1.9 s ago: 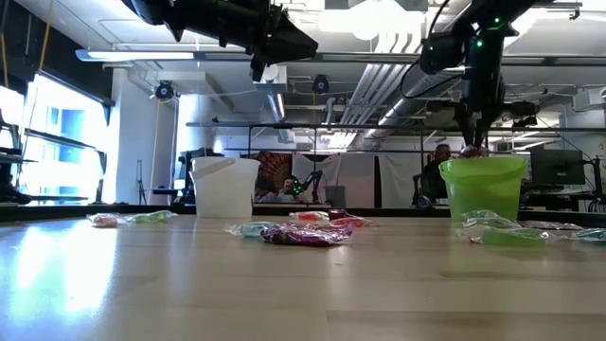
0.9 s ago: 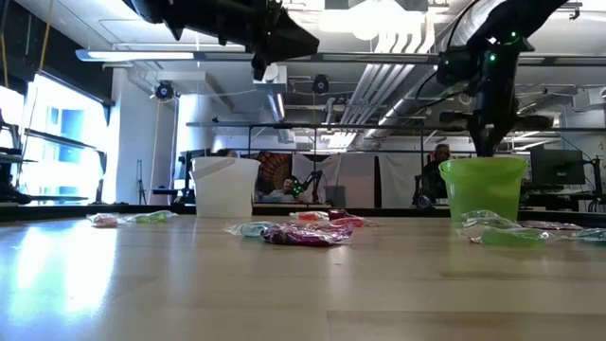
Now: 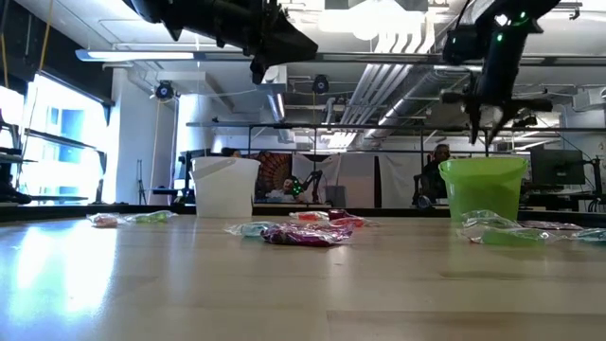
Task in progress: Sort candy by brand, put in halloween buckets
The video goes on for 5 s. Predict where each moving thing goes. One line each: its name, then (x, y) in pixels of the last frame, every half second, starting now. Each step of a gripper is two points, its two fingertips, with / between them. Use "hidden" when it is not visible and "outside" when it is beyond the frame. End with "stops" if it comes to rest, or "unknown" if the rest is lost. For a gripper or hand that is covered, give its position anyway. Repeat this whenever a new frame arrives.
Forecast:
purple fruit snack packet: (343, 216) (343, 216) (343, 216) (343, 216) (343, 216) (343, 216) (345, 216) (349, 214) (353, 213) (356, 162) (358, 97)
robot's left gripper: (316, 55)/(317, 50) (310, 70)/(311, 65) (291, 110)/(293, 106) (304, 148)/(308, 143) (324, 165)/(333, 162) (331, 192)/(338, 193) (337, 191)/(339, 195) (337, 202)/(339, 210) (336, 216)/(336, 221) (334, 202)/(334, 202) (343, 144)/(343, 144)
robot's right gripper: (475, 145)/(486, 146) (448, 117)/(448, 117) (427, 121)/(427, 121) (427, 120)/(427, 120) (426, 119)/(426, 119) (426, 117)/(426, 117) (426, 115)/(426, 116) (426, 115)/(426, 115) (425, 114)/(425, 114) (428, 109)/(428, 109) (413, 91)/(414, 92)

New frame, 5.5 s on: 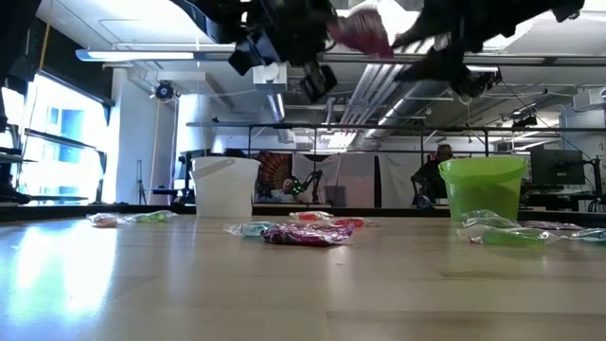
purple fruit snack packet: (360, 33) (364, 4) (373, 1) hidden (437, 60) (457, 93) (471, 128) hidden hidden hidden hidden
robot's left gripper: (332, 20)/(332, 20) outside outside outside (378, 43)/(376, 23) (380, 57)/(380, 37) stops
robot's right gripper: (388, 51)/(393, 78) outside/(377, 11) outside outside (406, 19)/(406, 19) (451, 92)/(451, 92) (472, 130)/(473, 130) (468, 162)/(472, 163) (463, 137)/(481, 141) (464, 166)/(466, 166) (471, 188)/(471, 188)

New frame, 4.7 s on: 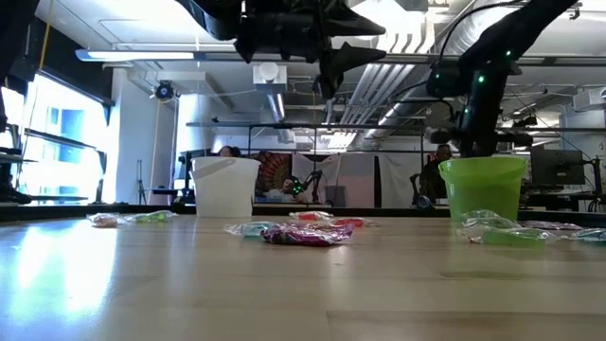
robot's left gripper: (384, 54)/(384, 33) (383, 56)/(383, 35) (372, 51)/(372, 32) (337, 45)/(336, 29) (287, 31)/(284, 14) (155, 20)/outside outside outside outside outside outside
robot's right gripper: (468, 179)/(468, 179) (473, 189)/(473, 189) (480, 163)/(480, 163) (459, 172)/(459, 172) (445, 165)/(445, 165) (432, 124)/(432, 124) (419, 112)/(419, 112) stops

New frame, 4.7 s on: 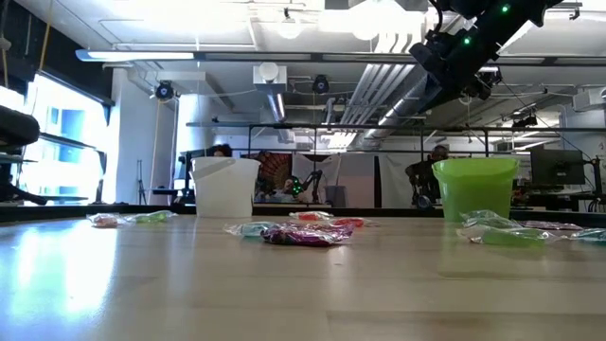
purple fruit snack packet: hidden hidden (281, 81) (295, 38) (299, 18) (300, 10) (303, 6) (305, 2) (359, 34) (449, 90) (463, 142)
robot's left gripper: outside outside (253, 104)/(253, 103) (299, 37)/(299, 36) (298, 22)/(298, 22) (298, 12)/(299, 12) (301, 8)/(301, 7) (300, 13)/(304, 8) (303, 15)/(310, 0) (308, 3)/outside outside
robot's right gripper: (417, 111)/(417, 111) (413, 111)/(413, 111) (379, 61)/(384, 72) (345, 9)/(354, 36) outside/(336, 14) outside/(306, 9) outside/(299, 1) outside (367, 21)/(368, 21) (455, 91)/(457, 91) (456, 150)/(457, 150)

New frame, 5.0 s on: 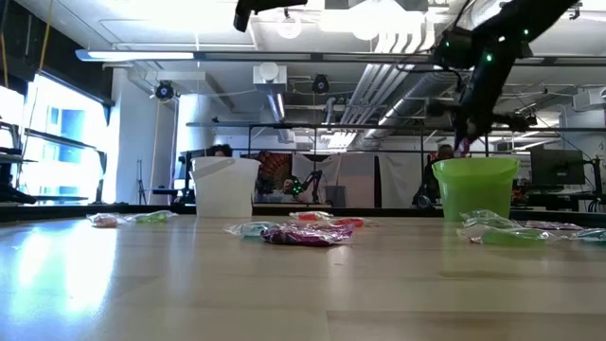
purple fruit snack packet: (549, 226) (549, 226) (549, 226) (549, 226) (549, 226) (549, 226) (549, 226) (549, 226) (550, 226) (555, 226) (536, 221)
green candy in clear wrapper: (490, 222) (490, 222) (490, 222) (490, 222) (490, 222) (490, 222) (490, 222) (490, 222) (490, 222) (490, 222) (473, 221)
robot's left gripper: outside (306, 4)/outside (304, 28)/(309, 19) (306, 26)/(308, 22) (305, 28)/(307, 25) (305, 31)/(307, 27) (306, 33)/(308, 29) (299, 53)/(301, 49) (297, 57)/(299, 54) stops
robot's right gripper: (457, 152)/(458, 152) (460, 155)/(478, 158) (467, 133)/(483, 137) (476, 167)/(477, 167) (466, 163)/(466, 163) (478, 120)/(478, 120) (511, 150)/(512, 150) (558, 192)/(548, 191) (526, 215)/(516, 211) (539, 230)/(525, 226) (532, 226)/(531, 226)

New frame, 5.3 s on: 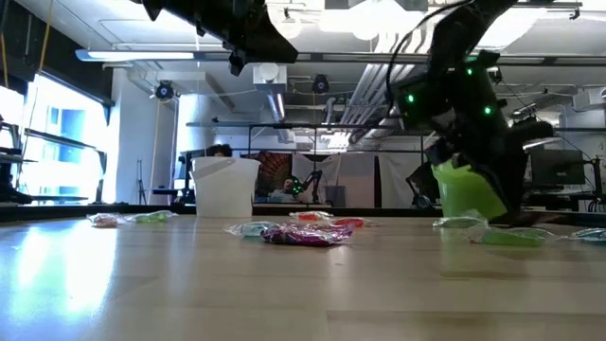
purple fruit snack packet: (524, 219) (464, 169) (447, 142) (467, 138) hidden hidden hidden hidden hidden hidden hidden
robot's left gripper: (296, 60)/(297, 57) (295, 62)/(296, 60) (295, 62)/(296, 59) (295, 62)/(296, 59) (295, 62)/(296, 59) (295, 62)/(296, 59) (295, 61)/(296, 58) (291, 66)/(292, 63) (284, 74)/(285, 71) (277, 105)/(277, 103) (271, 161)/(271, 156)
robot's right gripper: (518, 209)/(518, 209) (470, 140)/(470, 140) (446, 111)/(446, 111) (461, 114)/(461, 114) (457, 130)/(457, 130) (471, 148)/(473, 148) (472, 177)/(473, 177) (459, 159)/(459, 159) (429, 120)/(429, 120) (435, 114)/(435, 114) (432, 110)/(432, 110)

